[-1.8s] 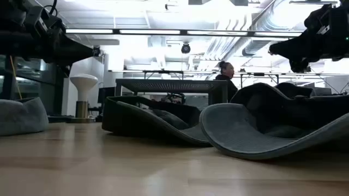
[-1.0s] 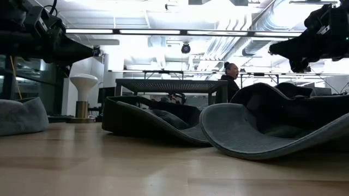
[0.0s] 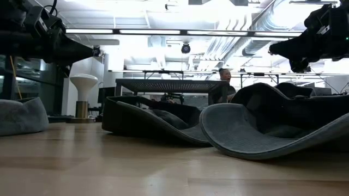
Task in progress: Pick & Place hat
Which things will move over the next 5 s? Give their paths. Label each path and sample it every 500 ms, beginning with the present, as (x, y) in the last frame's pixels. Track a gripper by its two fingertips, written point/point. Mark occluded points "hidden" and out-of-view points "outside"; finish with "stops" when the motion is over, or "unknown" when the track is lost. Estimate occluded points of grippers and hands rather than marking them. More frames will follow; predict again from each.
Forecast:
robot's right gripper: (270, 49)/(270, 49) (270, 49)/(270, 49) (270, 49)/(270, 49) (270, 49)/(270, 49) (270, 48)/(270, 48) (273, 53)/(273, 53) (279, 58)/(279, 58) (272, 72)/(267, 72) (273, 94)/(259, 92) (268, 108)/(255, 104) (264, 107)/(260, 105)

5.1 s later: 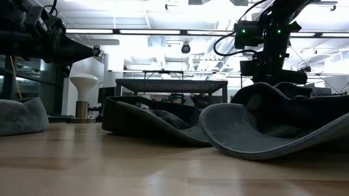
dark baseball cap: hidden hidden hidden (249, 29) (249, 10) (243, 6) (234, 4) (219, 3) (206, 3) (198, 3) (199, 3)
robot's left gripper: (93, 57)/(92, 54) (93, 57)/(92, 54) (93, 57)/(92, 54) (93, 57)/(92, 54) (93, 57)/(92, 54) (95, 37)/(95, 34) outside outside outside outside outside
robot's right gripper: (263, 106)/(261, 105) (267, 88)/(267, 88) (257, 35)/(257, 35) outside outside outside outside outside outside outside outside

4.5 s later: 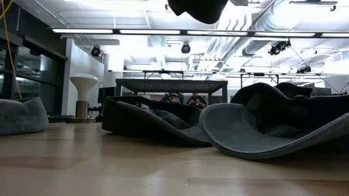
dark baseball cap: (198, 3) (199, 3) (199, 2) (200, 2) (194, 5) (191, 10) (192, 11) (193, 10) (189, 12) (190, 10) (193, 22)

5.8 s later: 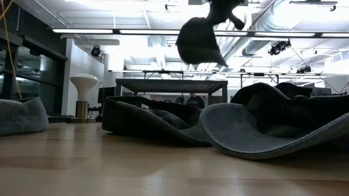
dark baseball cap: (199, 42) (197, 52) (194, 61) (192, 67) (194, 68) (195, 69) (196, 69) (196, 69) (196, 69) (195, 67) (193, 66)
robot's right gripper: (201, 29)/(201, 29) (198, 45)/(198, 45) (195, 54)/(195, 54) (193, 61)/(193, 61) (195, 63)/(195, 63) (196, 64)/(196, 64) (196, 64)/(196, 64) (197, 64)/(197, 64) (194, 62)/(194, 62) stops

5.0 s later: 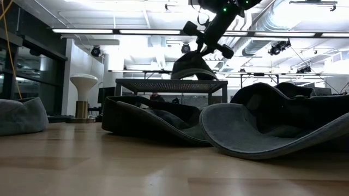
robot's left gripper: outside outside outside outside outside outside outside (115, 6)/outside (109, 24)/(104, 6) (112, 22)/(107, 3) (111, 23)/(107, 3)
robot's right gripper: (196, 60)/(196, 60) (195, 61)/(195, 61) (193, 60)/(196, 62) (190, 53)/(197, 58) (213, 19)/(217, 26) (240, 7)/(241, 17) (250, 13)/(254, 25) (255, 31)/(266, 41) (268, 56)/(282, 59) (261, 65)/(270, 67) (275, 78)/(282, 84)

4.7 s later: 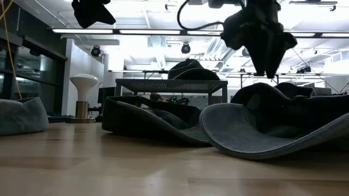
dark grey baseball cap: (277, 121) (277, 122) (276, 123) (274, 124) (270, 126) (269, 126) (269, 127) (269, 128) (271, 129) (263, 110) (246, 78)
robot's left gripper: (112, 23)/(107, 3) (111, 23)/(106, 3) (111, 23)/(107, 3) (112, 24)/(109, 4) (112, 23)/(109, 3) (112, 23)/(109, 3) (112, 23)/(109, 3) (111, 24)/(110, 4) (111, 24)/(110, 4) (112, 23)/(111, 3) (126, 4)/outside
robot's right gripper: (263, 76)/(272, 79) (272, 83)/(278, 92) (281, 94)/(284, 107) (289, 118)/(290, 125) (281, 81)/(280, 91) (286, 104)/(281, 108) (287, 115)/(279, 120) (292, 136)/(282, 136) (289, 143)/(286, 142) (276, 113)/(276, 113) (251, 44)/(251, 44)

